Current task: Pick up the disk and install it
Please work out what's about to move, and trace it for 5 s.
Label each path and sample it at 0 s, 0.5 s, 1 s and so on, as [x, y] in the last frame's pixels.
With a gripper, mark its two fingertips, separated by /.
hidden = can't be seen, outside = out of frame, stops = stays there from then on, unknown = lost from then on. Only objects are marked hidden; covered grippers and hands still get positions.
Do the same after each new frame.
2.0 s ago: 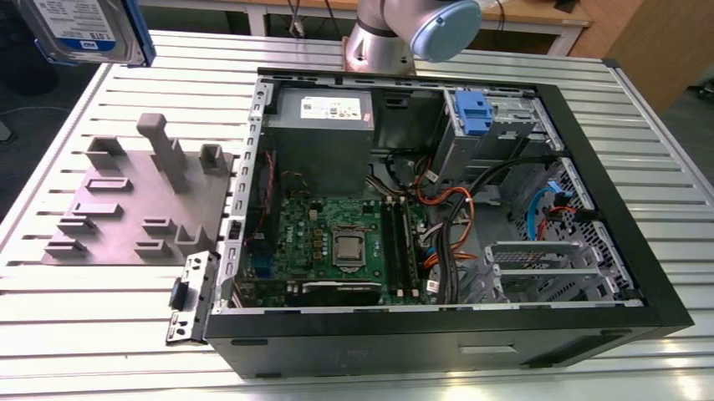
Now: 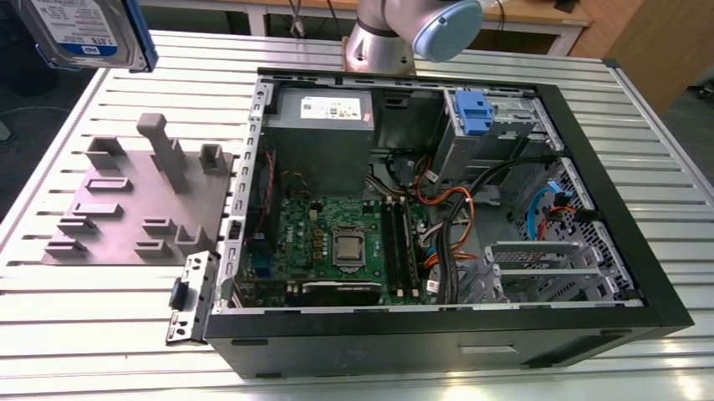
hard disk in blue caddy: [71, 2] [73, 4] [75, 5] [81, 6] [85, 6] [86, 6] [86, 7] [87, 8] [90, 9] [97, 11] [98, 13]

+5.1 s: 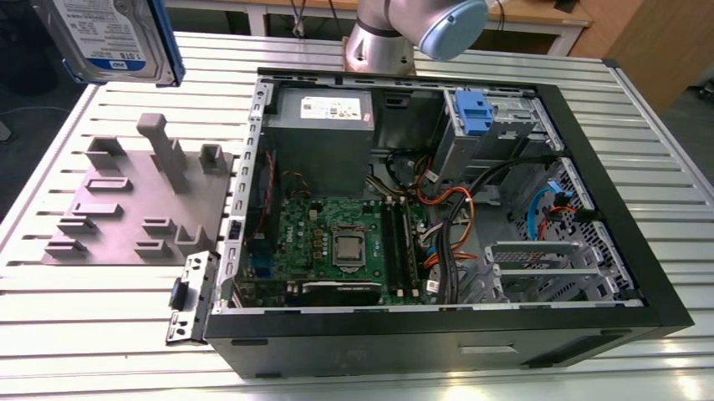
hard disk in blue caddy: [98, 13] [99, 14] [104, 15] [110, 16] [121, 16] [131, 16] [140, 17] [142, 20] [144, 22] [157, 25] [168, 27]

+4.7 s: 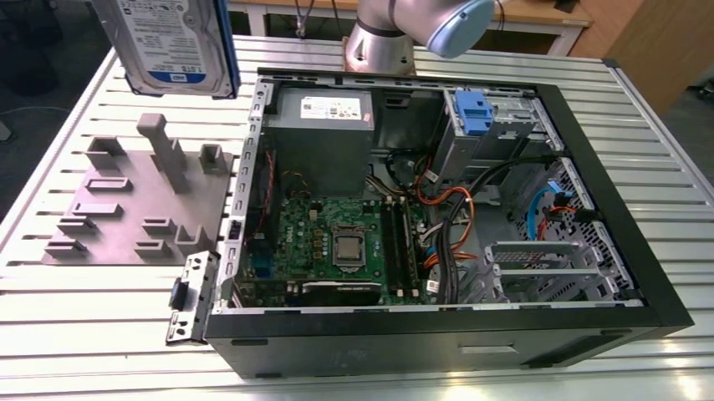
hard disk in blue caddy: [162, 26] [173, 28] [184, 31] [195, 33] [205, 36] [212, 38] [212, 38] [212, 39] [213, 41] [221, 46] [244, 49]
gripper: outside outside outside outside/[134, 4] outside/[155, 6] outside/[161, 6] outside/[161, 6] outside/[161, 6] outside/[160, 9] outside/[167, 16] [202, 3]/[194, 19]

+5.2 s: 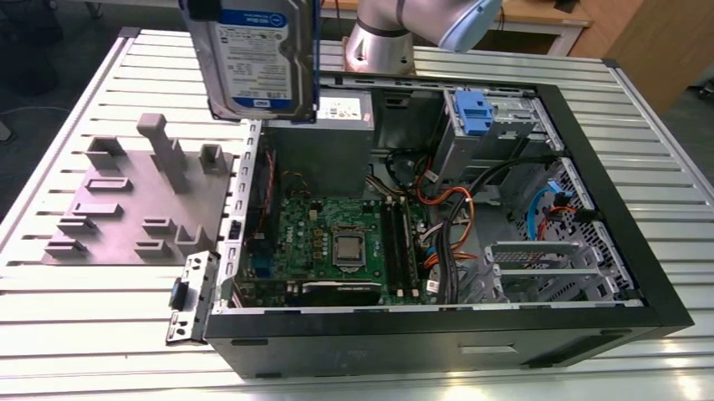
hard disk in blue caddy: [254, 50] [277, 51] [295, 52] [313, 54] [332, 54] [346, 55] [348, 55] [349, 55] [356, 55] [366, 55] [372, 56]
gripper: [212, 4]/[205, 20] [236, 6]/[231, 22] [253, 7]/[249, 23] [273, 10]/[269, 26] [292, 12]/[289, 28] [309, 14]/[307, 30] [310, 14]/[308, 30] [310, 14]/[309, 30] [317, 15]/[316, 30] [332, 16]/[331, 32] [335, 16]/[335, 32]

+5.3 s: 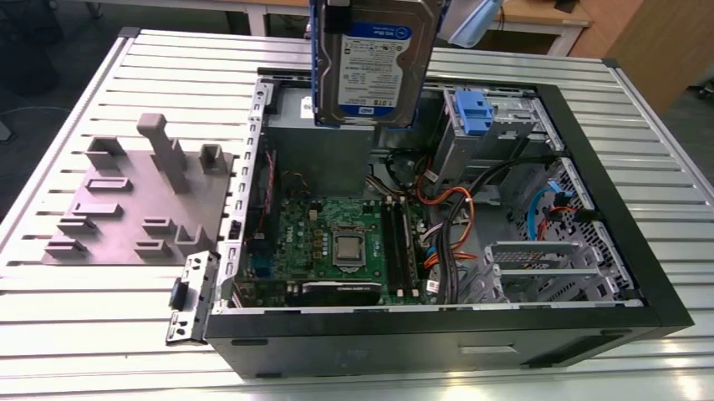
hard disk in blue caddy: [374, 56] [374, 56] [374, 56] [375, 56] [376, 56] [376, 58] [376, 62] [378, 64] [380, 66] [383, 68] [386, 69]
gripper: [335, 16]/[335, 32] [336, 16]/[336, 32] [337, 16]/[336, 32] [337, 16]/[337, 32] [338, 16]/[337, 32] [338, 18]/[337, 34] [338, 22]/[337, 38] [338, 25]/[337, 41] [338, 27]/[338, 44] [344, 28]/[344, 45] [347, 28]/[347, 45]

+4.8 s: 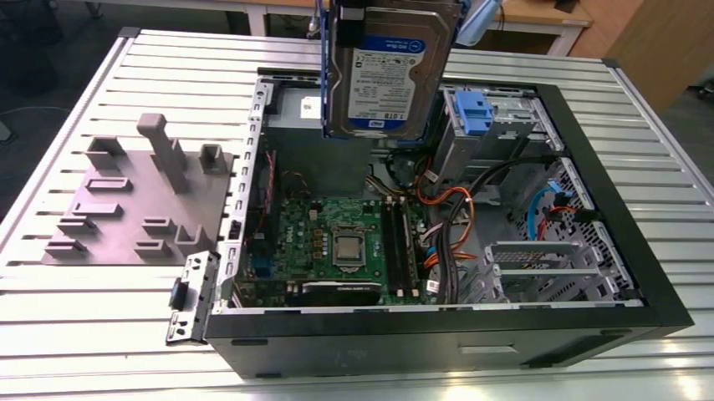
hard disk in blue caddy: [386, 69] [386, 69] [386, 69] [386, 71] [387, 74] [388, 78] [393, 82] [403, 84] [406, 88] [409, 92] [409, 97]
gripper: [346, 28]/[346, 45] [347, 28]/[347, 45] [347, 28]/[347, 45] [347, 29]/[348, 46] [347, 32]/[348, 50] [348, 38]/[348, 56] [352, 41]/[352, 59] [364, 42]/[365, 60] [367, 45]/[369, 64] [369, 52]/[370, 72] [369, 56]/[370, 76]

